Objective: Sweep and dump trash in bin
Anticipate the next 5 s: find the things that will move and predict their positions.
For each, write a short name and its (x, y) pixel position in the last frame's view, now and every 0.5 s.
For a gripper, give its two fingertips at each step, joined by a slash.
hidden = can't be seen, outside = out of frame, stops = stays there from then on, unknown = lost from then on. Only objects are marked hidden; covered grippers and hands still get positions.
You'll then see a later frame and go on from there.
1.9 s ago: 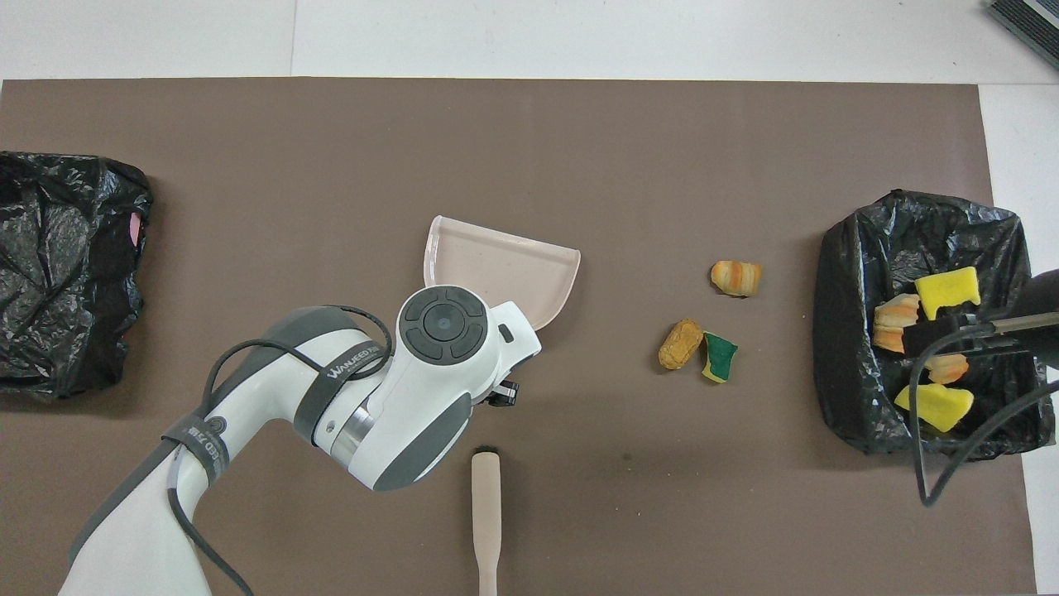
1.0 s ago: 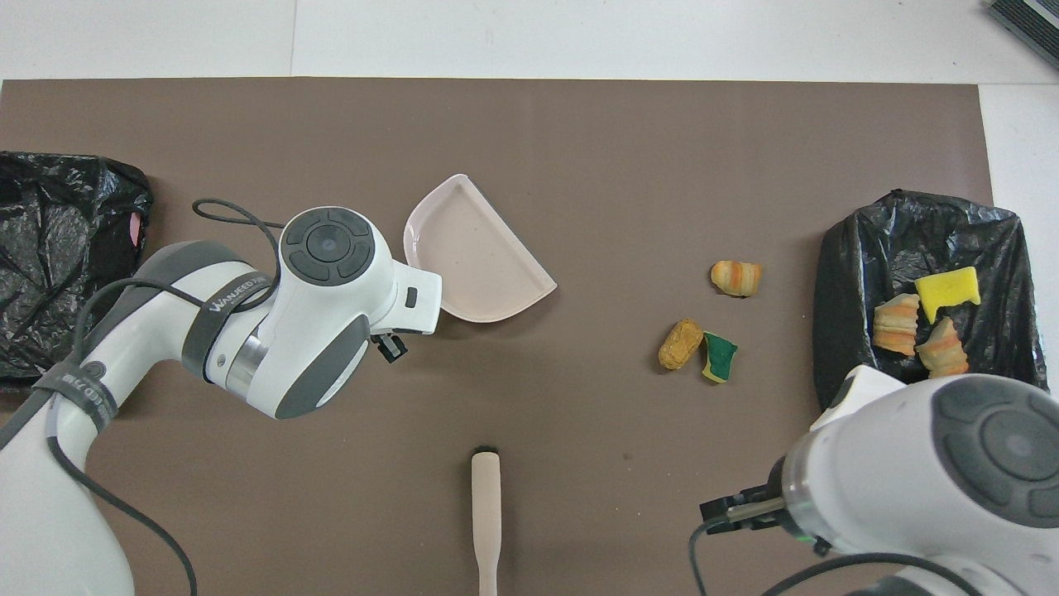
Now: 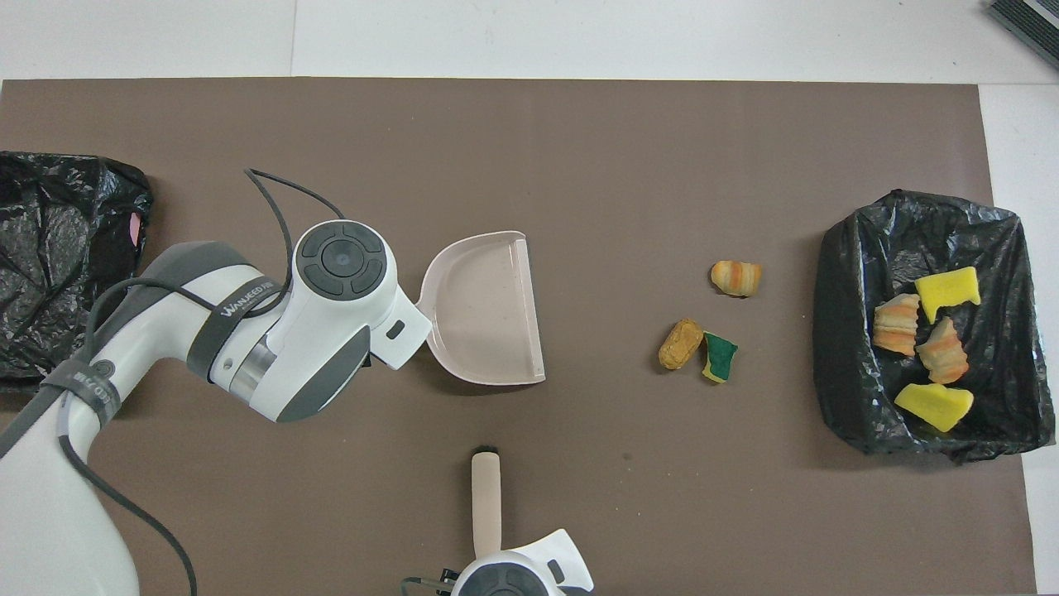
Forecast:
pale pink dustpan: (463, 313) (462, 325) (462, 326) (462, 326) (461, 325) (462, 322) (476, 334) (490, 351) (494, 364) (492, 374) (488, 380)
beige hand brush with black bristles: (487, 543) (487, 543) (487, 543) (507, 545) (550, 546) (628, 520) (727, 440) (762, 378) (721, 370) (667, 376) (701, 383)
golden brown nugget: (680, 344) (680, 344) (680, 344) (680, 344) (680, 344) (680, 344) (680, 344) (670, 349) (649, 359) (604, 385) (600, 390)
green and yellow sponge piece: (718, 358) (718, 358) (718, 358) (718, 358) (718, 358) (718, 358) hidden hidden hidden hidden (670, 401)
robot's left gripper: (358, 335)/(356, 314) (356, 347)/(355, 324) (355, 365)/(352, 327) (357, 363)/(351, 328) (355, 352)/(352, 332) (355, 354)/(352, 332) (377, 377)/(373, 355) (393, 388)/(387, 367) (394, 399)/(389, 378) (385, 414)/(380, 392) (378, 424)/(373, 403)
robot's right gripper: outside/(463, 589) outside outside outside outside (699, 558)/(677, 556) (822, 427)/(801, 433) (825, 336)/(807, 345) (764, 368)/(747, 375) (667, 438)/(650, 443) (750, 433)/(730, 437)

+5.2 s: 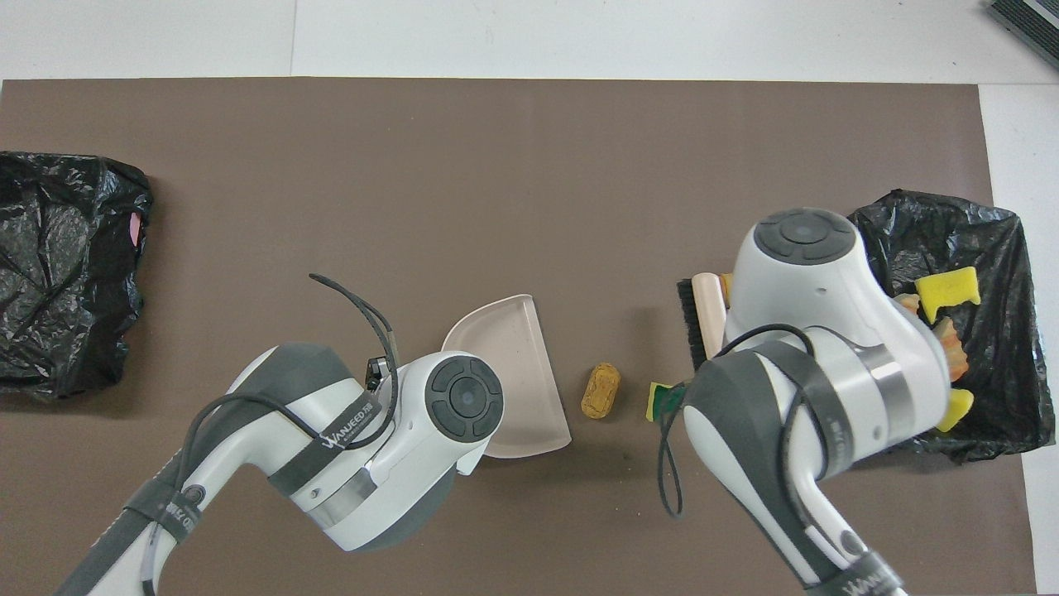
beige hand brush with black bristles: (721, 386) (735, 467) (685, 465) (632, 472) (611, 468) (700, 404) (788, 339) (800, 319) (745, 350) (678, 395) (594, 454)
golden brown nugget: (601, 391) (604, 391) (600, 391) (581, 384) (549, 366) (549, 367) (549, 368) (548, 368) (546, 366) (529, 367) (491, 368)
green and yellow sponge piece: (670, 401) (669, 401) (650, 402) (600, 400) (553, 399) (556, 402) (559, 404) (559, 404) (556, 402) (545, 408) (515, 427)
orange striped bread roll: (720, 290) (720, 290) (720, 290) (720, 290) (720, 290) (720, 290) (720, 290) (719, 290) (690, 304) (621, 340) (535, 387)
robot's right gripper: (776, 475)/(755, 477) (759, 518)/(740, 522) (701, 513)/(683, 515) (634, 526)/(616, 527) (607, 540)/(590, 540) (750, 465)/(731, 469) (825, 370)/(807, 379) (824, 351)/(808, 360) (742, 398)/(726, 405) (642, 476)/(627, 484) (589, 531)/(573, 538)

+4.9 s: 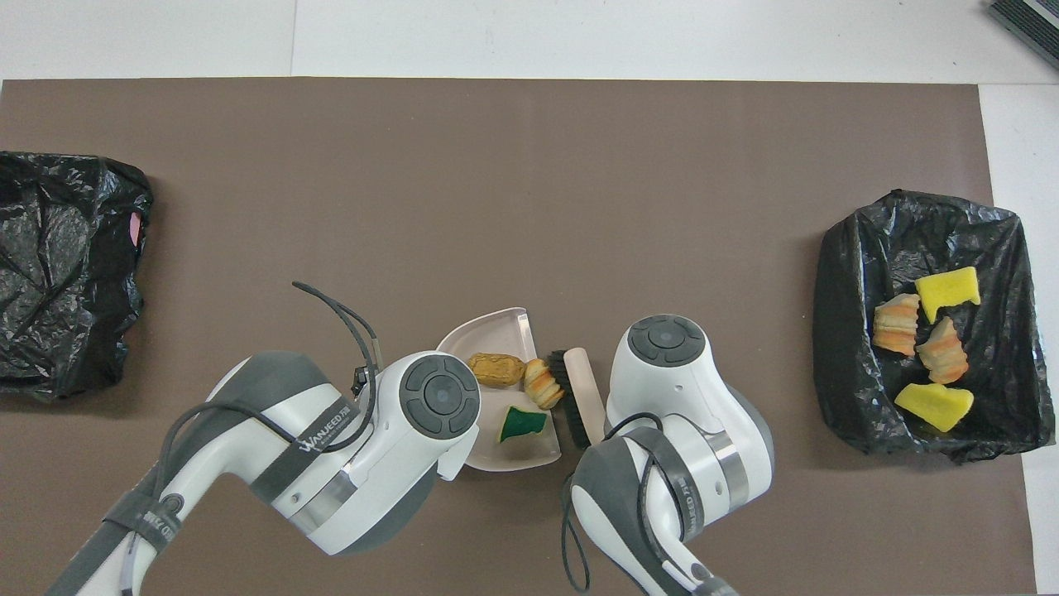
pale pink dustpan: (478, 394) (475, 394) (476, 391) (390, 360) (298, 345) (143, 325) (11, 303) (5, 287) (5, 280) hidden hidden
beige hand brush with black bristles: (604, 449) (571, 467) (575, 468) (560, 507) (560, 521) (558, 530) (564, 534) stops
golden brown nugget: (495, 369) (481, 366) (484, 363) (406, 332) (316, 316) (163, 296) (14, 276) hidden hidden hidden (38, 290)
green and yellow sponge piece: (523, 424) (495, 436) (496, 433) (408, 406) (319, 394) (175, 376) (25, 359) hidden hidden hidden hidden
orange striped bread roll: (543, 382) (516, 398) (517, 398) (438, 373) (350, 357) (201, 335) (45, 317) (7, 306) hidden hidden (13, 329)
robot's left gripper: (365, 435)/(360, 413) (362, 425)/(359, 404) (349, 404)/(349, 383) (272, 375)/(273, 352) (144, 365)/(143, 341) outside outside outside outside outside outside
robot's right gripper: (601, 523)/(585, 531) (587, 524)/(569, 528) (627, 540)/(606, 541) (577, 575)/(556, 576) (568, 584)/(550, 584) (566, 591)/(547, 592) outside outside (592, 594)/(553, 594) (587, 576)/(522, 578) (616, 465)/(549, 458)

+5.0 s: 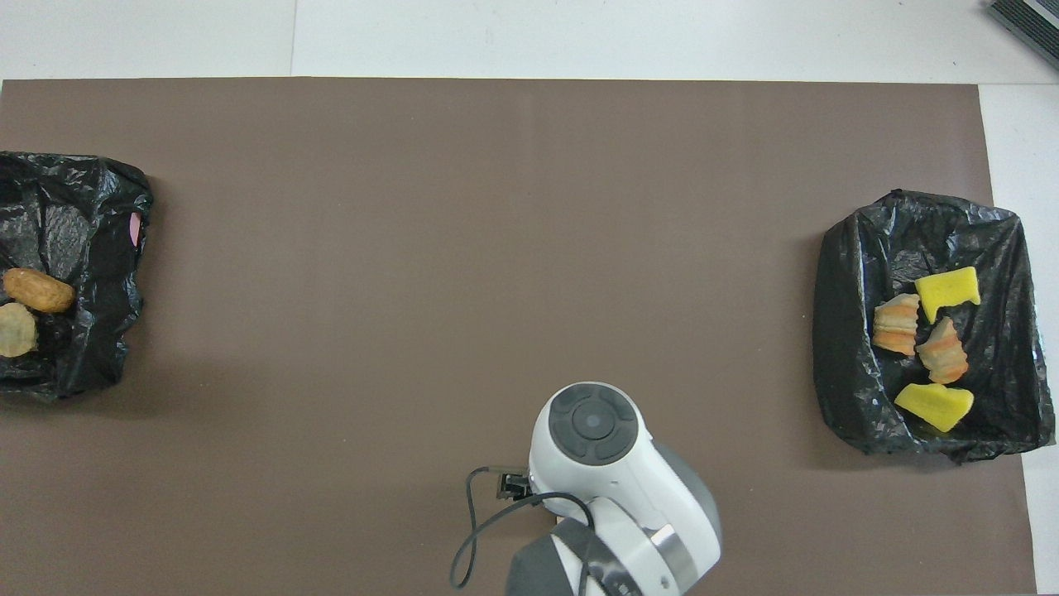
pale pink dustpan: hidden hidden hidden hidden hidden hidden (96, 242) (225, 217) (346, 208) (403, 190) (451, 187)
robot's left gripper: outside outside outside outside outside outside outside (116, 297)/(99, 278) (303, 303)/(283, 294) (404, 282)/(383, 279) (473, 290)/(453, 290)
robot's right gripper: (617, 464)/(550, 457) (716, 368)/(645, 364) (867, 314)/(782, 312) (1050, 308)/(950, 295) outside/(1002, 320) outside/(991, 320) stops

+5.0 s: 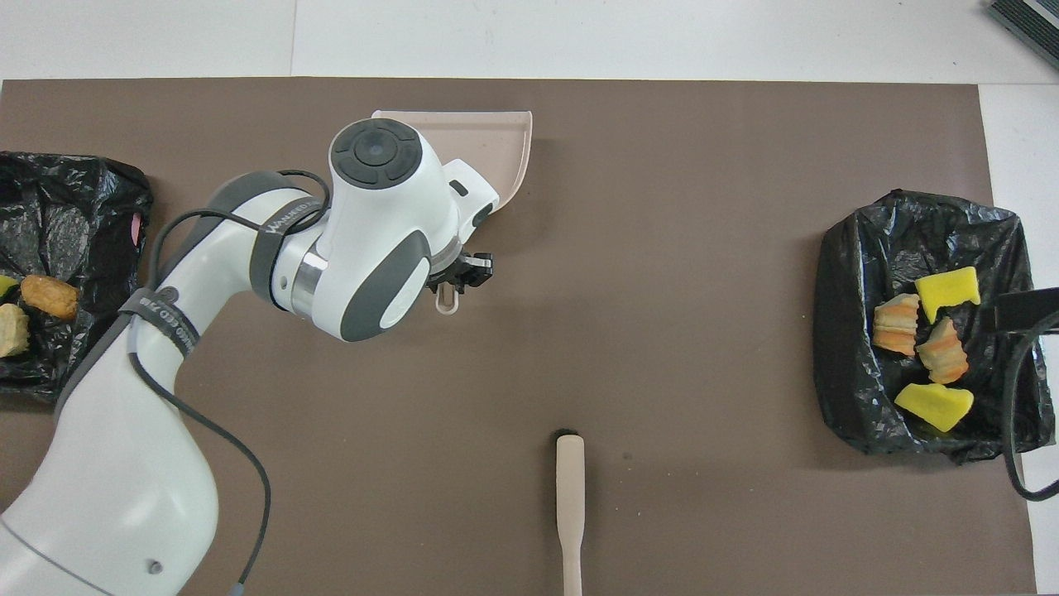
pale pink dustpan: (452, 187) (503, 216) (518, 222) stops
robot's left gripper: (474, 290)/(453, 290) (511, 308)/(490, 308) (524, 314)/(500, 313) (536, 308)/(477, 306) (466, 290)/(396, 289) (294, 293)/(208, 285) (144, 301)/(47, 291) (86, 296)/outside (87, 279)/outside (85, 291)/outside (83, 299)/outside

